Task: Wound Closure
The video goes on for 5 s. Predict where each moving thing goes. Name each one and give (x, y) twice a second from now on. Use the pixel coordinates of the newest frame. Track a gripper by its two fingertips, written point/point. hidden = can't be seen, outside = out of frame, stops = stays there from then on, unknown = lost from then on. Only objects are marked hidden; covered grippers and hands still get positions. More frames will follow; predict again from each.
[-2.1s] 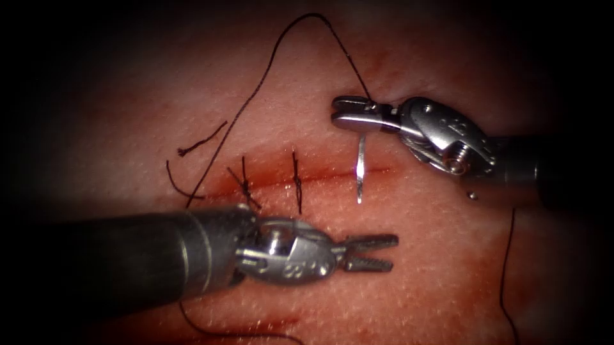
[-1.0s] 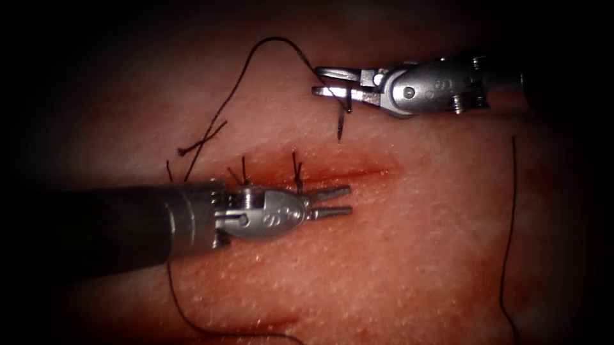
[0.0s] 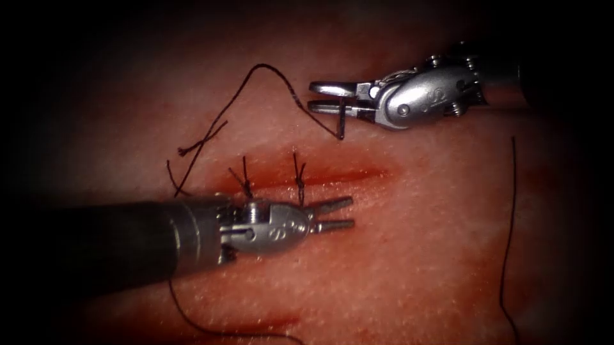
curved suture needle: (342, 118) (338, 153) (337, 182) (337, 186) (337, 189) (335, 184) (332, 171) (328, 156) (345, 164) stops
long black suture thread: (206, 162) (203, 174) (201, 187) (202, 188) (203, 189) (202, 186) (201, 177) (201, 168) (207, 175) stops
left gripper: (352, 201)/(354, 223) (342, 212)/(343, 234) (333, 216)/(334, 239) (330, 216)/(332, 239) (328, 216)/(329, 240) (326, 214)/(329, 239) (327, 214)/(329, 239) (327, 214)/(329, 240) (344, 197)/(348, 235) (346, 199)/(350, 236) (346, 205)/(349, 237)
right gripper: (310, 87)/(308, 105) (306, 114)/(304, 132) (308, 143)/(305, 158) (310, 148)/(306, 166) (312, 152)/(306, 173) (313, 150)/(308, 171) (308, 142)/(304, 161) (302, 133)/(299, 149) (367, 122)/(357, 171) (365, 132)/(357, 181) (350, 133)/(345, 182)

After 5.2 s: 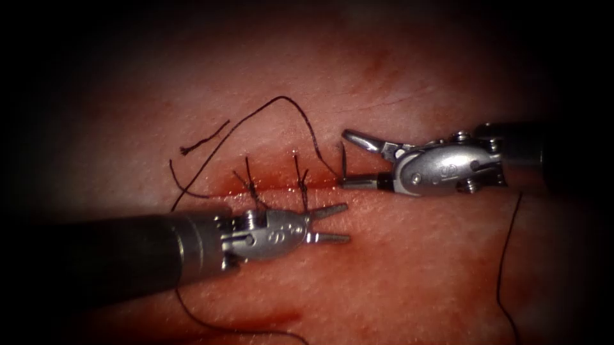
curved suture needle: (343, 161) (342, 154) (340, 144) (340, 138) (340, 133) (334, 129) (328, 131) (325, 138) (325, 143) (328, 142) (331, 142)
long black suture thread: (204, 172) (204, 168) (203, 162) (204, 158) (207, 155) (210, 144) (211, 135) stops
right gripper: (343, 133)/(340, 182) (333, 128)/(330, 159) (324, 126)/(322, 142) (323, 119)/(322, 136) (326, 111)/(324, 127) (319, 99)/(317, 113) (308, 92)/(305, 103) (304, 101)/(300, 113) (303, 108)/(298, 120) (308, 105)/(304, 118) (313, 102)/(310, 116)

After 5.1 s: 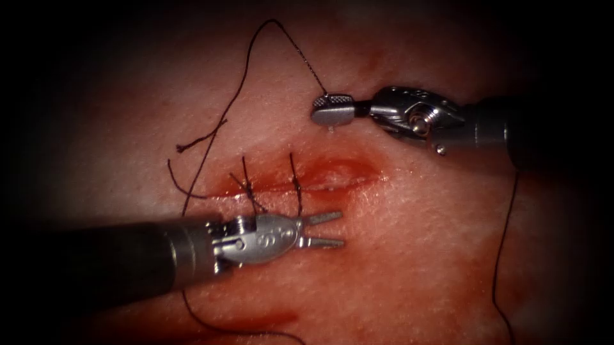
long black suture thread: (212, 139) (212, 137) (212, 135) (212, 134) (212, 132) (213, 129) (211, 139) (209, 153) stops
short knotted thread offcut: (201, 138) (202, 137) (202, 137) (202, 136) (202, 136) (202, 135) (283, 121) (416, 100) (429, 100) hidden hidden
right gripper: (314, 102)/(311, 116) (314, 99)/(312, 114) (314, 96)/(312, 112) (315, 93)/(313, 109) (317, 89)/(315, 106) (314, 86)/(313, 101) (292, 90)/(290, 97) (278, 69)/(276, 73) (295, 40)/(292, 51) (311, 59)/(306, 89) (327, 79)/(320, 127)

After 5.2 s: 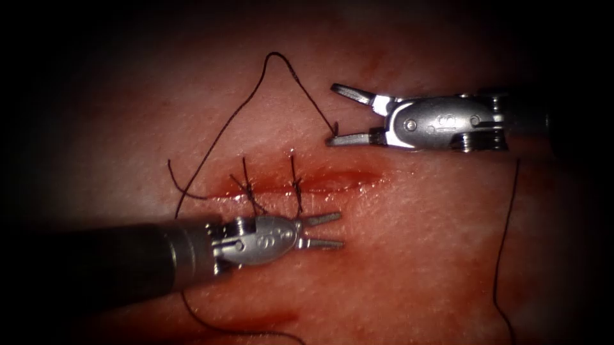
curved suture needle: (335, 151) (334, 147) (328, 143) (331, 150) (330, 158) (331, 154) (326, 163) (324, 174) (328, 167) stops
long black suture thread: (209, 153) (214, 148) (211, 140) (218, 146) (219, 150) (220, 147) (218, 150) (216, 155) (218, 155) (216, 154) (210, 154)
left gripper: (340, 216)/(343, 245) (340, 218)/(344, 247) (341, 218)/(344, 247) (341, 222)/(344, 250) (341, 221)/(343, 249) (340, 218)/(342, 246) (338, 222)/(342, 250) (337, 228)/(341, 256) (337, 223)/(341, 252) stops
right gripper: (333, 87)/(326, 142) (319, 98)/(314, 121) (305, 90)/(302, 108) (308, 100)/(305, 115) (305, 115)/(301, 127) (309, 106)/(305, 121) (300, 122)/(296, 133) (297, 138)/(293, 148) (311, 118)/(306, 141) (317, 103)/(313, 126) (313, 101)/(310, 108)

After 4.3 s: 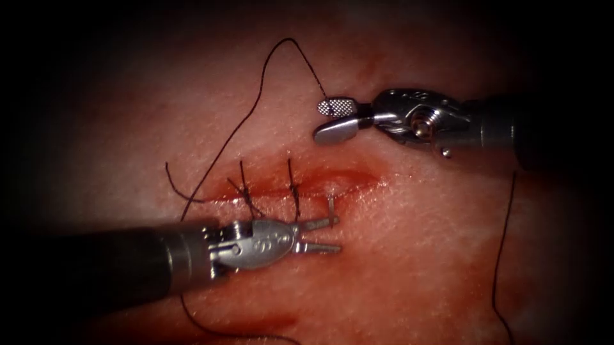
curved suture needle: (330, 163) (332, 163) (332, 173) (331, 186) (332, 179) (334, 172) (333, 173) (332, 173) (328, 155) (329, 151) (322, 140)
long black suture thread: (219, 154) (212, 153) (210, 156) (209, 160) (218, 156) (220, 153) (218, 156) (217, 161) (217, 171) (219, 176) (231, 185)
left gripper: (337, 220)/(341, 249) (337, 221)/(340, 249) (335, 224)/(338, 253) (332, 228)/(336, 259) (320, 215)/(327, 252) (333, 194)/(335, 240) (342, 189)/(342, 225) (344, 189)/(344, 205) (350, 170)/(350, 182) (350, 164)/(350, 183) (344, 157)/(344, 177)
right gripper: (319, 106)/(315, 137) (314, 99)/(311, 110) (315, 112)/(311, 118) (317, 130)/(313, 136) (355, 126)/(352, 151) (367, 126)/(366, 153) (366, 136)/(364, 163) (370, 146)/(367, 169) (366, 147)/(363, 168) (364, 149)/(360, 170) (370, 162)/(367, 187)

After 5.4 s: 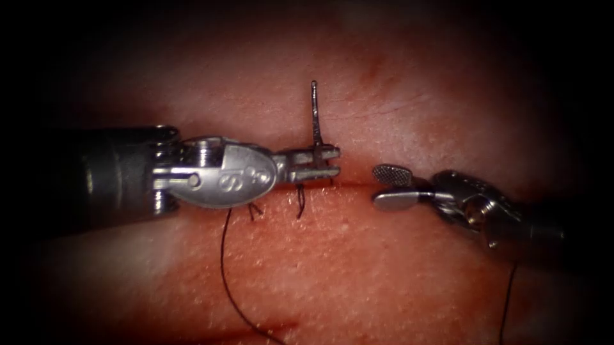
curved suture needle: (317, 131) (312, 67) (323, 114) (344, 186) (347, 191) (351, 196) (352, 199) (359, 196) (374, 187) (385, 179) (385, 179)
long black suture thread: (240, 193) (264, 194) (263, 196) (278, 179) (278, 179) (278, 179) (279, 179) (281, 177) (285, 173) (289, 171) (291, 171)
left gripper: (339, 152)/(339, 172) (336, 96)/(337, 118) (345, 147)/(346, 165) (362, 219)/(363, 232) (365, 222)/(365, 234) (368, 225)/(368, 236) (369, 226)/(369, 237) (364, 222)/(365, 232) (352, 210)/(353, 219) (339, 196)/(341, 203) (331, 173)/(331, 180)
right gripper: (374, 172)/(373, 200) (381, 199)/(383, 222) (385, 197)/(387, 228) (387, 197)/(393, 209) (364, 192)/(370, 203) (342, 186)/(346, 197) (333, 181)/(337, 191) (337, 171)/(339, 181) (353, 154)/(354, 163) (367, 137)/(366, 148) (367, 127)/(366, 141)

